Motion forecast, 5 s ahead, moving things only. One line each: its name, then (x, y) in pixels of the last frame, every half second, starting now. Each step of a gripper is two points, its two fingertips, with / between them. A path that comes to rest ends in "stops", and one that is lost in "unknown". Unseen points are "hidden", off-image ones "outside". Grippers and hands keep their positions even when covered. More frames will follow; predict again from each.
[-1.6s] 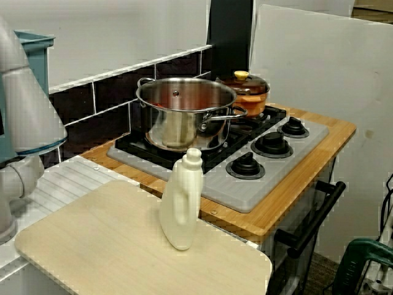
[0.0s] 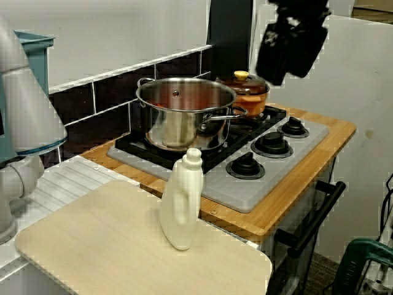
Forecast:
black robot gripper: (270, 81)/(299, 74) (218, 115)/(258, 109) (183, 138)/(230, 133) (174, 145)/(222, 139) (164, 151)/(214, 145) (157, 158)/(208, 151) (162, 163)/(211, 155) (163, 160)/(212, 153) (159, 152)/(212, 146) (169, 172)/(219, 163) (176, 184)/(222, 173)

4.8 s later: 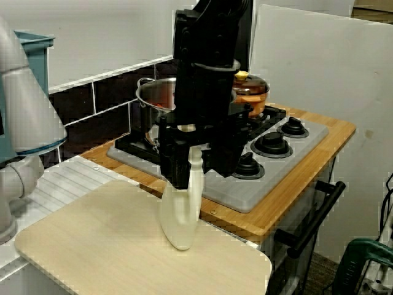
white plastic jug: (182, 202) (183, 199) (184, 197) (185, 195) (185, 180) (193, 158) (205, 135) (215, 103) (222, 81) (227, 78) (231, 74)
black robot gripper: (176, 184)/(223, 173) (176, 183)/(220, 173) (177, 181)/(216, 172) (178, 179)/(213, 172) (176, 166)/(210, 160) (182, 144)/(216, 139) (193, 122)/(228, 113) (201, 90)/(235, 81) (208, 70)/(241, 60) (212, 68)/(244, 56) (216, 66)/(247, 52)

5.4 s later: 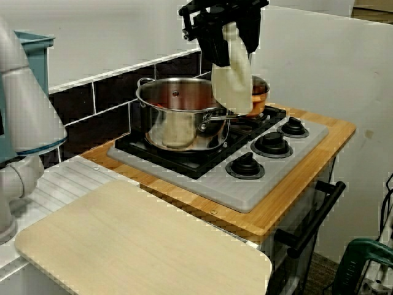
white plastic jug: (232, 72) (239, 61) (241, 54) (238, 53) (231, 53) (227, 56) (224, 62) (223, 66) (228, 64) (234, 62) (239, 58)
black robot gripper: (217, 64)/(248, 52) (224, 54)/(253, 41) (225, 47)/(254, 34) (220, 48)/(247, 33) (212, 49)/(238, 33) (207, 53)/(231, 36) (204, 60)/(227, 42) (202, 65)/(225, 46) (208, 62)/(231, 44) (215, 60)/(237, 42) (224, 52)/(248, 36)

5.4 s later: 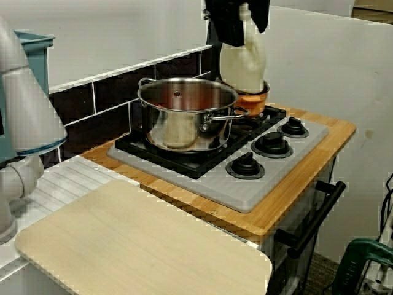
white plastic jug: (243, 53) (251, 56) (260, 58) (258, 53) (250, 50) (241, 51) (225, 45) (210, 39) (195, 35) (195, 36) (198, 38)
black robot gripper: (232, 44)/(258, 31) (242, 47)/(267, 33) (252, 49)/(276, 36) (256, 44)/(278, 31) (249, 41)/(270, 26) (241, 41)/(260, 26) (225, 36)/(243, 21) (210, 31)/(227, 17) (196, 26)/(213, 15) (199, 28)/(215, 16) (203, 30)/(219, 18)

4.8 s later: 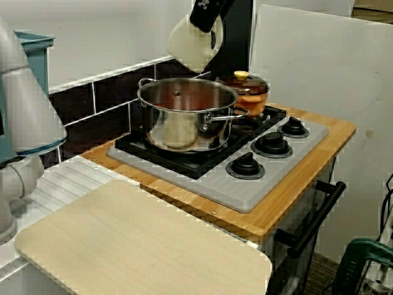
white plastic jug: (196, 36) (202, 40) (207, 43) (210, 50) (212, 57) (214, 62) (213, 52) (211, 38) (209, 24) (207, 23) (206, 28)
black robot gripper: (200, 28)/(217, 17) (208, 32)/(222, 20) (216, 35)/(228, 23) (220, 42)/(231, 29) (222, 49)/(234, 35) (224, 53)/(236, 39) (220, 42)/(233, 28) (215, 27)/(228, 14) (210, 12)/(223, 0) (206, 9)/(219, 0) (203, 12)/(216, 2)

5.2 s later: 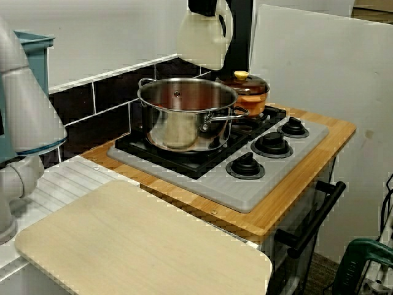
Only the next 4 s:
white plastic jug: (205, 30) (209, 37) (210, 43) (212, 51) (216, 60) (221, 69) (226, 69) (231, 67) (236, 67)
black robot gripper: (202, 14)/(215, 2) (205, 19)/(215, 8) (206, 24)/(212, 14) (207, 32)/(213, 21) (212, 42)/(218, 30) (217, 51)/(222, 39) (224, 51)/(230, 39) (231, 48)/(239, 37) (238, 48)/(248, 39)

